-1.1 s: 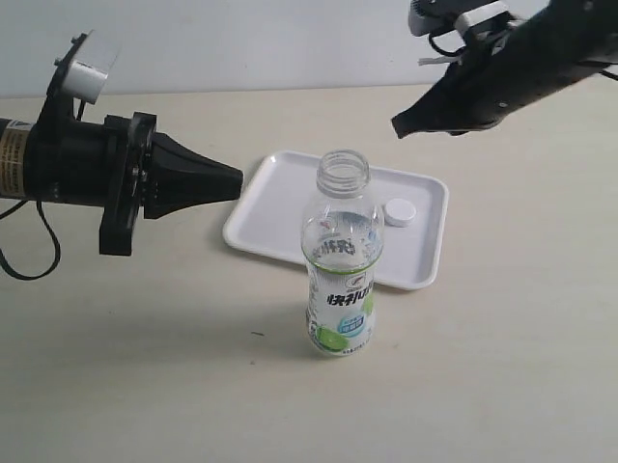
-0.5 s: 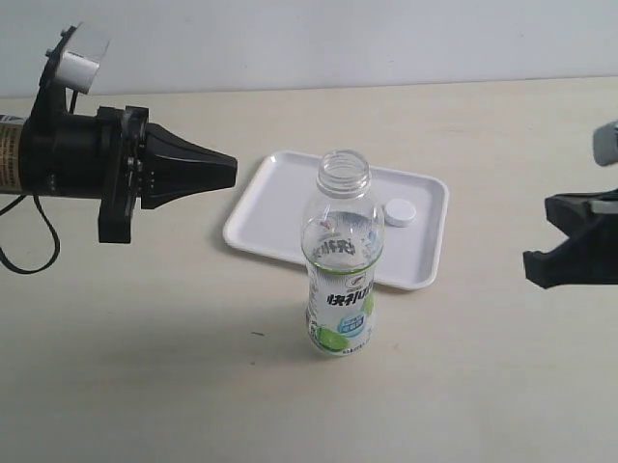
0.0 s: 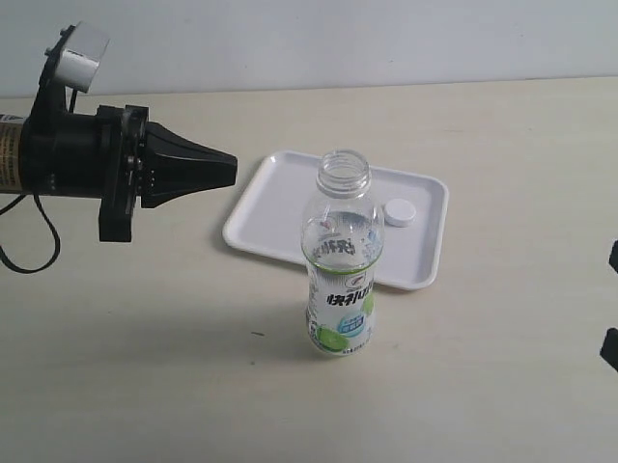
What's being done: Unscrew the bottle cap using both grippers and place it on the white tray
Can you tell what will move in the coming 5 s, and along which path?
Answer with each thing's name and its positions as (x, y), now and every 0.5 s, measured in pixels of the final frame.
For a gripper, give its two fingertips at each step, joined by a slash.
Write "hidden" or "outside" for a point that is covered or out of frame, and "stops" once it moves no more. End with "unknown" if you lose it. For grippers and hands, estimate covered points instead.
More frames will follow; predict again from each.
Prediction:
robot's left gripper: (240, 170)/(240, 171) (240, 170)/(240, 171) (240, 169)/(240, 169) (222, 103)/(222, 103) outside outside outside outside outside outside outside
robot's right gripper: (614, 251)/(614, 251) outside outside stops

